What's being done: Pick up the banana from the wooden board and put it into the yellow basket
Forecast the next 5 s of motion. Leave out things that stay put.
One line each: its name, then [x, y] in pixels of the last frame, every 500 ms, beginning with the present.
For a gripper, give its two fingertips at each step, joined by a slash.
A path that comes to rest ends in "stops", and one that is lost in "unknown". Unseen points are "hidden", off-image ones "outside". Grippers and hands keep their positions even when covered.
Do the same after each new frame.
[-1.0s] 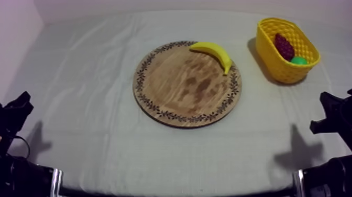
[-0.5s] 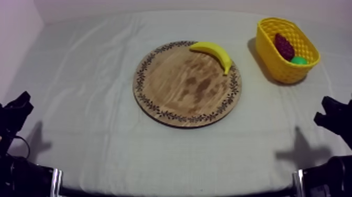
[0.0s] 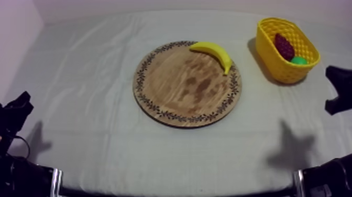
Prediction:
yellow banana: [215, 53] [215, 53] [215, 53] [215, 53] [215, 53] [215, 53] [215, 53] [214, 53] [223, 49] [262, 36] [294, 31]
robot's right gripper: [333, 76]/[333, 76] [313, 18]/[313, 18] outside [234, 30]/[236, 28] [225, 41]/[249, 20] [217, 42]/[240, 22] [212, 58]/[233, 40] [214, 60]/[227, 48] [218, 55]/[227, 47] [259, 38]/[269, 30] [297, 38]/[307, 31]

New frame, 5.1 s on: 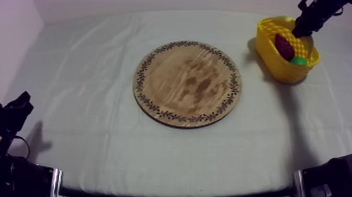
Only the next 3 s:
yellow banana: [299, 30] [285, 35] [277, 47] stops
robot's right gripper: [298, 37]/[308, 31] [287, 42]/[296, 36] [289, 41]/[299, 36] [308, 48]/[311, 47] [326, 80]/[329, 78] [333, 98]/[337, 96] [323, 103]/[325, 103]

